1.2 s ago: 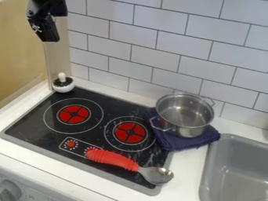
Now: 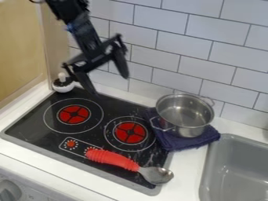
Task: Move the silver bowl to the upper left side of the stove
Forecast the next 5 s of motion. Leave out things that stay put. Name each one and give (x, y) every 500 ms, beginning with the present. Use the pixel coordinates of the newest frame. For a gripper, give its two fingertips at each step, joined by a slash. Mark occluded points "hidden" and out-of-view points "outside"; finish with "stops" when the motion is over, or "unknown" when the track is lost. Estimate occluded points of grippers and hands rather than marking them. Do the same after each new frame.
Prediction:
silver pot: (184, 115) (184, 115) (184, 115) (184, 115) (186, 116) (185, 111) (185, 106) (162, 98) (126, 88) (102, 91) (97, 93)
black robot gripper: (97, 96)/(126, 78) (129, 113)/(162, 105) (140, 116)/(172, 108) (142, 117)/(173, 111) (155, 121)/(174, 120) (155, 116)/(168, 115) (154, 111)/(162, 110) (133, 104)/(139, 102) (98, 94)/(105, 92) (76, 99)/(83, 96) (71, 101)/(79, 98)

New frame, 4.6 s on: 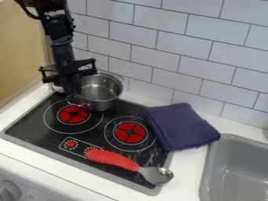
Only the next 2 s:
black robot gripper: (72, 100)/(79, 97) (71, 101)/(79, 99) (64, 101)/(85, 96) (60, 84)/(88, 79) (57, 74)/(89, 68)

